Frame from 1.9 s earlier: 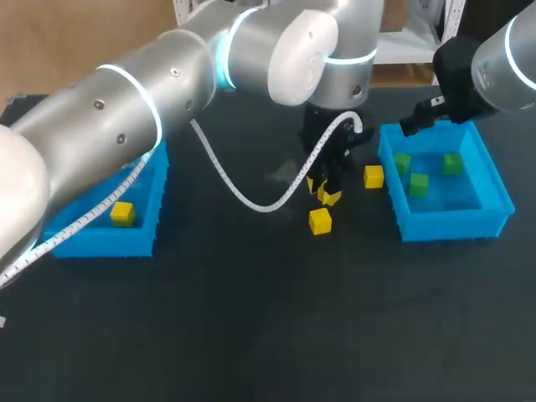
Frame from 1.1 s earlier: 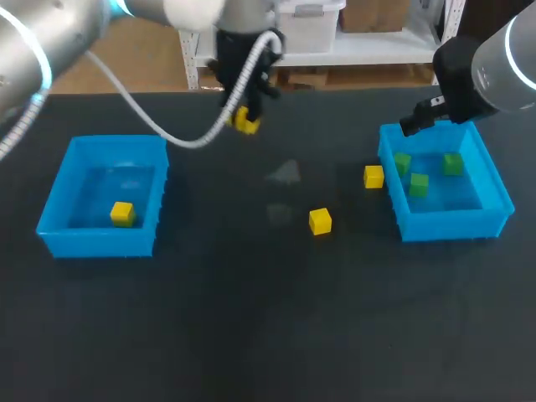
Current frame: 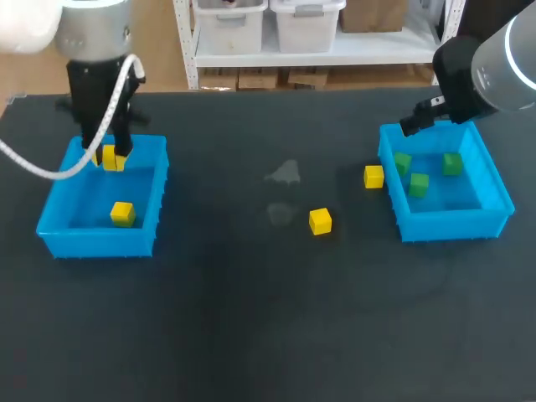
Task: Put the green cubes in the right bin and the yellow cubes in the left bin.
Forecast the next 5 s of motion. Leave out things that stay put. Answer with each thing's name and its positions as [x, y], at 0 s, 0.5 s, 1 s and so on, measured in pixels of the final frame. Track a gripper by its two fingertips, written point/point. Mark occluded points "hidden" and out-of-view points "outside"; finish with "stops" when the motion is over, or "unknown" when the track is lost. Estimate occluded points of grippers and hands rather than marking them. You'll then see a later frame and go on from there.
yellow cube: [112, 157] [122, 171] [132, 185] stops
yellow cube: [320, 221] [320, 221] [320, 221] [320, 221] [320, 221] [320, 221] [320, 221] [320, 221] [319, 221] [314, 203] [242, 146]
robot's left gripper: [99, 162]/[115, 166] [96, 163]/[130, 171] [154, 136]/[197, 152] [230, 154]/[263, 176] [271, 160]/[299, 184] [299, 166]/[322, 190] [303, 182]/[324, 209] [305, 195]/[328, 223] [304, 204]/[325, 230] [311, 205]/[319, 215] [242, 139]/[254, 146]

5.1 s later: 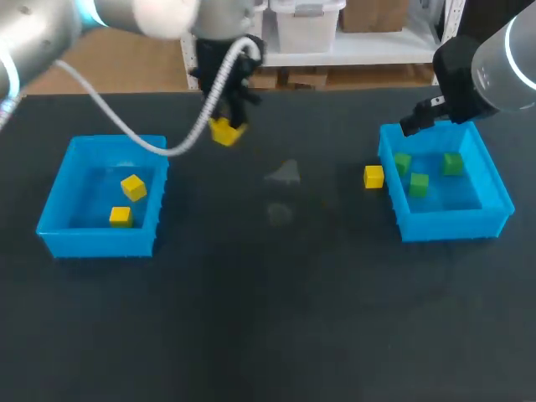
yellow cube: [224, 132] [134, 139] [113, 195] [117, 203] stops
yellow cube: [374, 177] [374, 177] [374, 177] [374, 177] [374, 177] [374, 177] [374, 177] [374, 177] [374, 177] [364, 167] [340, 141]
robot's left gripper: [217, 130]/[230, 136] [124, 140]/[141, 142] [100, 190]/[122, 191] [131, 153]/[175, 165] [228, 131]/[259, 154] [286, 144]/[305, 172] [314, 156]/[327, 186] [329, 160]/[339, 190] [350, 158]/[357, 189] [366, 158]/[374, 188] [368, 166]/[371, 177]

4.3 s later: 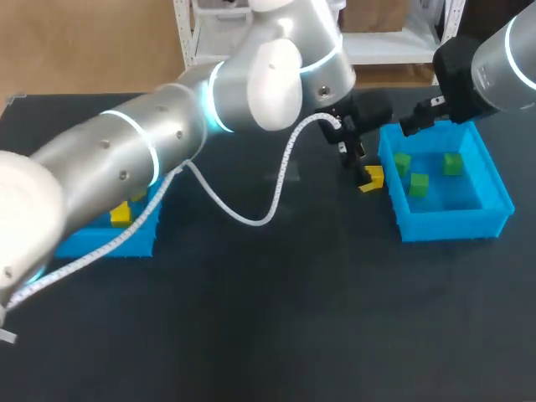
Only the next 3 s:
yellow cube: [374, 177] [350, 151] [326, 126] [293, 98] [213, 60] [148, 89] [120, 157]
robot's left gripper: [360, 158]/[367, 188] [369, 162]/[374, 180] [351, 150]/[356, 159] [291, 98]/[300, 106] [207, 62]/[220, 69] [139, 89]/[155, 94] [111, 161]/[128, 164]

